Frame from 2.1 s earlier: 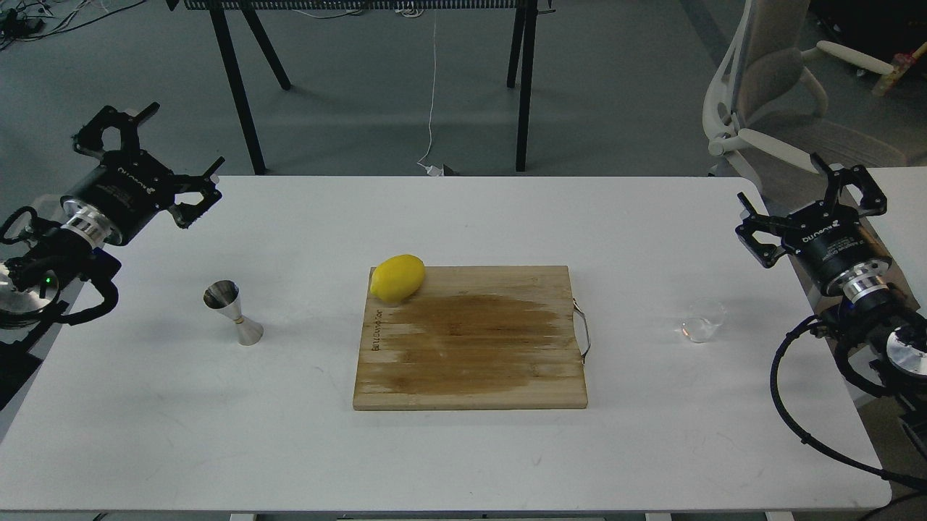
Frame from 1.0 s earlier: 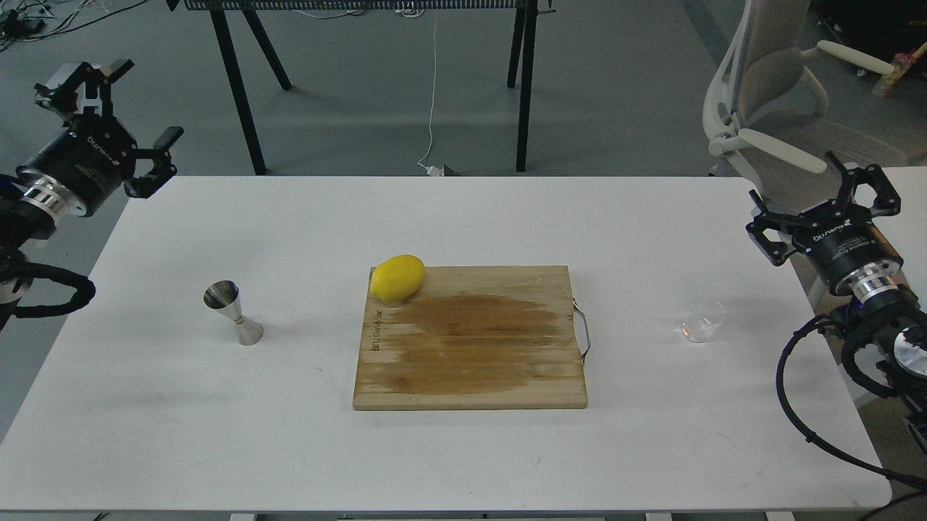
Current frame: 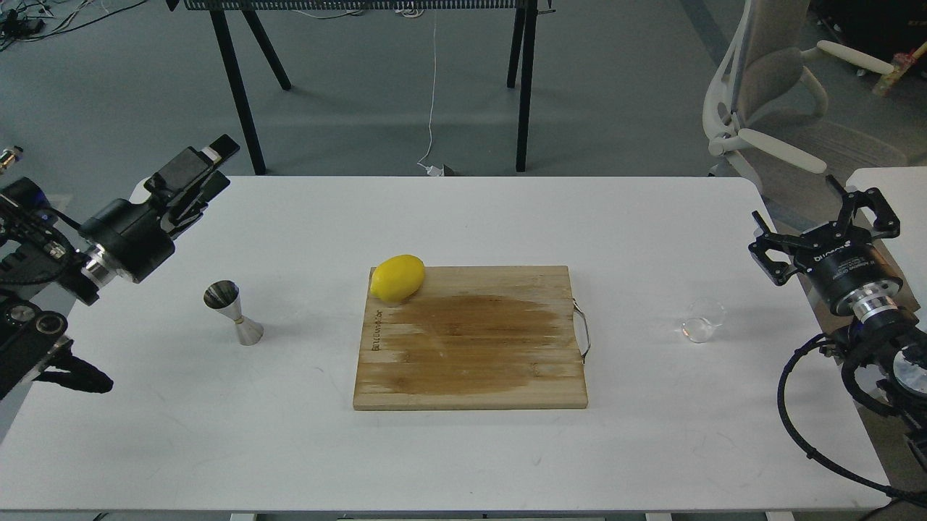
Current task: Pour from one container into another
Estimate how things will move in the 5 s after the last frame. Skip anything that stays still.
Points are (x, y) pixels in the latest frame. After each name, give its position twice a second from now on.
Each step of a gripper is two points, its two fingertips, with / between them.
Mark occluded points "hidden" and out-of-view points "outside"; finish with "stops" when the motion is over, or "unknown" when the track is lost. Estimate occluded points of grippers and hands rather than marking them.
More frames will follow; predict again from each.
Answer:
steel jigger: (233, 313) (233, 313) (233, 313) (233, 313) (233, 313) (233, 313) (233, 313) (259, 267) (371, 197) (485, 269) (464, 301)
robot's left gripper: (234, 148)/(224, 177) (199, 199)/(155, 198) (171, 270)/(119, 265) (215, 339)/(164, 334) (248, 337)/(201, 335) (266, 314)/(221, 313) (273, 304)/(251, 303) (264, 272)/(260, 272) (418, 164)/(414, 162) (521, 275)/(517, 272) (493, 304)/(484, 296)
robot's right gripper: (829, 180)/(761, 212) (829, 185)/(761, 216) (831, 195)/(764, 226) (829, 204)/(762, 233) (834, 201)/(766, 231) (832, 201)/(765, 231) (833, 202)/(765, 231) (832, 205)/(765, 234) (837, 208)/(770, 237) (844, 215)/(776, 243) (845, 216)/(778, 244)

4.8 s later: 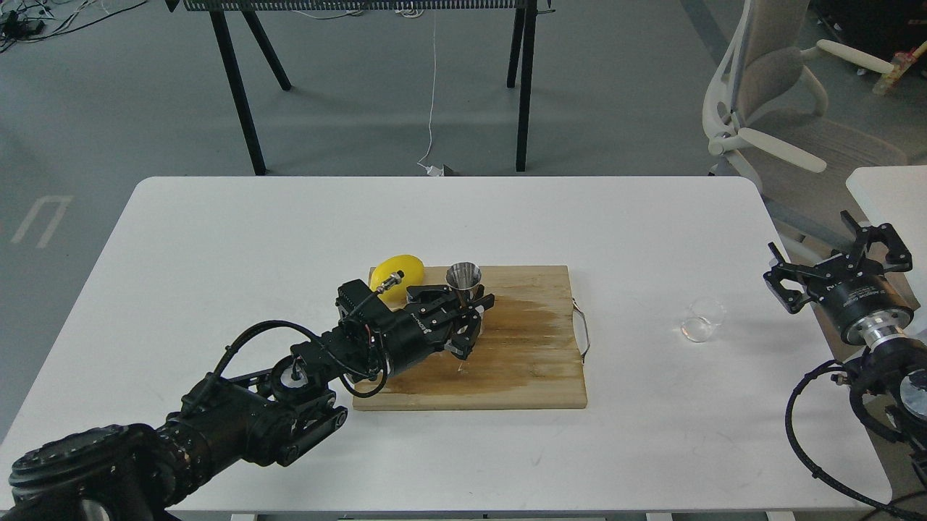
steel jigger: (463, 297) (465, 310) (466, 316) stops
robot's left gripper: (493, 301)/(487, 296) (496, 311)/(479, 295) (499, 343)/(462, 307) (494, 347)/(456, 313) (419, 337)/(381, 307) (304, 291)/(268, 285) (202, 219)/(223, 273) (89, 178)/(157, 224) (90, 192)/(156, 236) (94, 202)/(159, 245) (93, 205)/(158, 248)
robot's right gripper: (844, 215)/(777, 243) (843, 217)/(775, 245) (842, 218)/(775, 246) (834, 221)/(768, 248) (834, 221)/(768, 248) (831, 215)/(766, 244) (823, 200)/(758, 230) (754, 286)/(703, 309) (739, 318)/(690, 337) (751, 315)/(700, 329) (727, 310)/(684, 323)

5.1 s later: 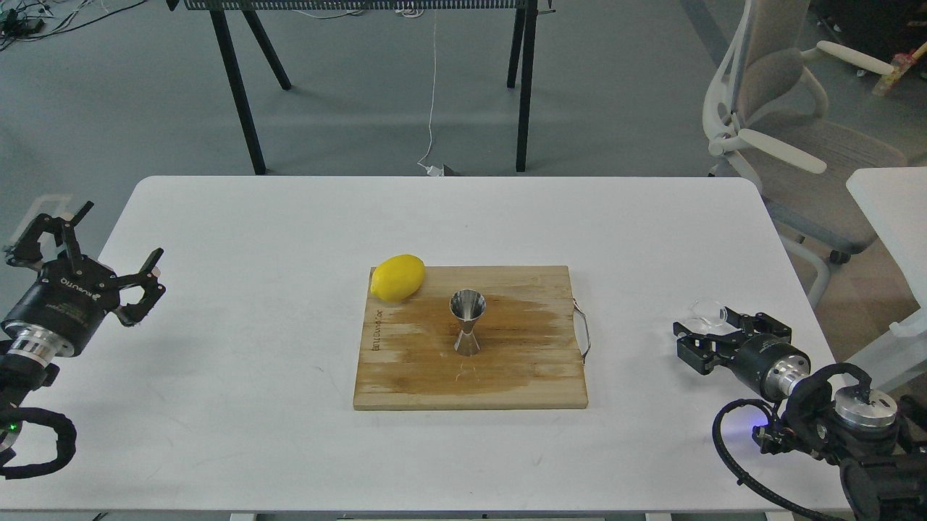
small clear glass cup: (701, 321) (702, 320) (645, 261) (587, 201) (526, 215) (500, 239) (474, 264) (465, 274) (465, 278) stops
robot's left gripper: (91, 207)/(155, 250) (89, 210)/(153, 253) (86, 216)/(150, 259) (98, 219)/(161, 260) stops
robot's right gripper: (719, 312)/(682, 323) (706, 315)/(691, 319) (690, 280)/(677, 285) (606, 162)/(594, 178) (497, 217)/(495, 233) (476, 239)/(476, 254) (460, 251)/(463, 265) (452, 256)/(456, 269) (453, 260)/(457, 272) (451, 263)/(457, 274) (445, 262)/(451, 272)

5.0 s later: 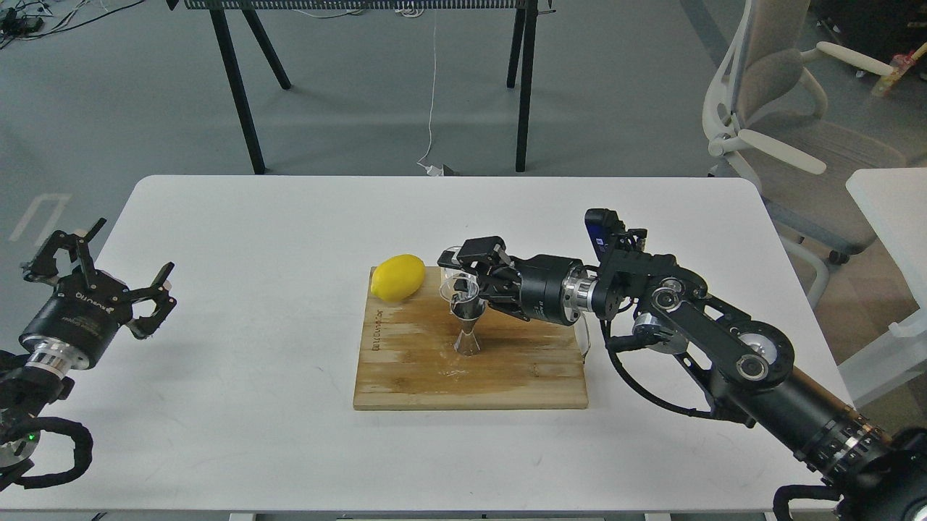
small clear glass cup: (459, 281) (463, 278) (465, 278) (461, 231) (524, 177) (711, 255) (735, 302) (715, 315) stops
robot's right gripper: (445, 262)/(452, 273) (449, 260)/(456, 270) (451, 262)/(459, 271) (451, 237)/(456, 248) (563, 118)/(550, 131) (750, 240)/(736, 240) (742, 298)/(727, 297) (721, 312)/(704, 312) (737, 312)/(685, 312) stops

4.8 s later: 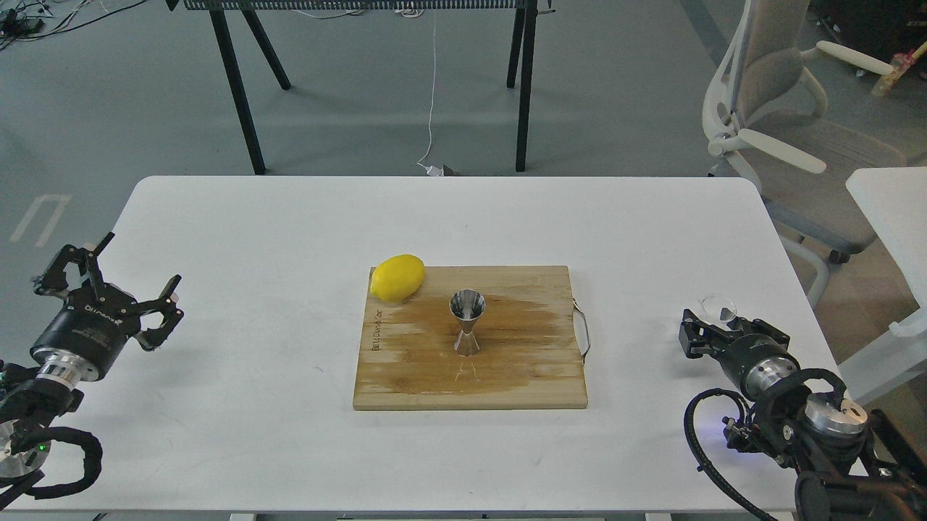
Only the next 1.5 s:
robot's right gripper: (738, 314)/(684, 315) (736, 311)/(682, 312) (812, 263)/(748, 276) (847, 193)/(776, 228)

